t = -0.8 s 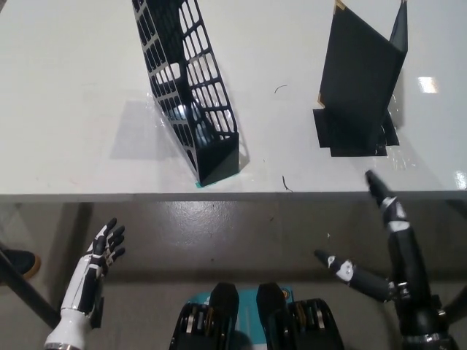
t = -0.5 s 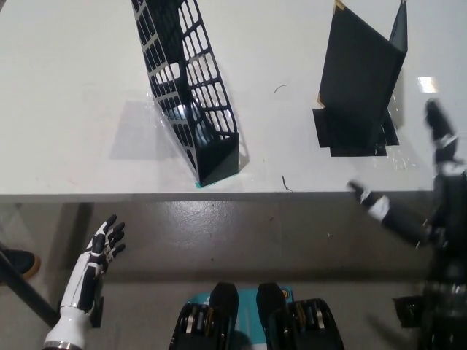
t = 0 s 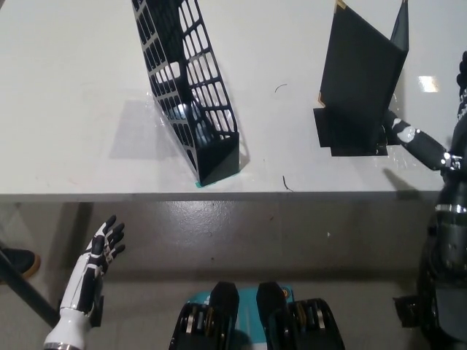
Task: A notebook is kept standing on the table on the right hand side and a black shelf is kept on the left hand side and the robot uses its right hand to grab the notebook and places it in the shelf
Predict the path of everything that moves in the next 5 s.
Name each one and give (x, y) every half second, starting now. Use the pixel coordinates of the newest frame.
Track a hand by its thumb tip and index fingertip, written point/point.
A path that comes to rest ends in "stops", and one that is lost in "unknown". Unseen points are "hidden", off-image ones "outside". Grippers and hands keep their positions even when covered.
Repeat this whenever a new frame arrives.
black notebook: (363, 74) (363, 74) (362, 72) (357, 73) (361, 37) (360, 29) (259, 14) (190, 3) (188, 6) (194, 18) (191, 39)
right robot hand: (386, 113)/(466, 62) (355, 89)/(428, 52) (349, 65)/(407, 49) (363, 50)/(405, 55) (364, 11)/(413, 11) (361, 2)/(417, 0) (232, 1)/(307, 0) (139, 0)/(210, 0) (140, 0)/(200, 0) (156, 0)/(210, 0) (161, 9)/(206, 0)

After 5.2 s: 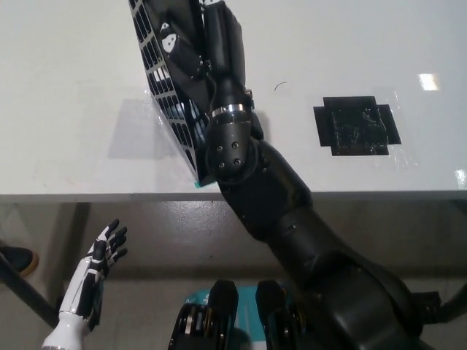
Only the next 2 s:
black notebook: (188, 57) (180, 89) stops
right robot hand: (164, 26)/(203, 0) (136, 28)/(188, 0) (102, 0)/(175, 0) (179, 0)/(270, 0) (314, 90)/(414, 1)

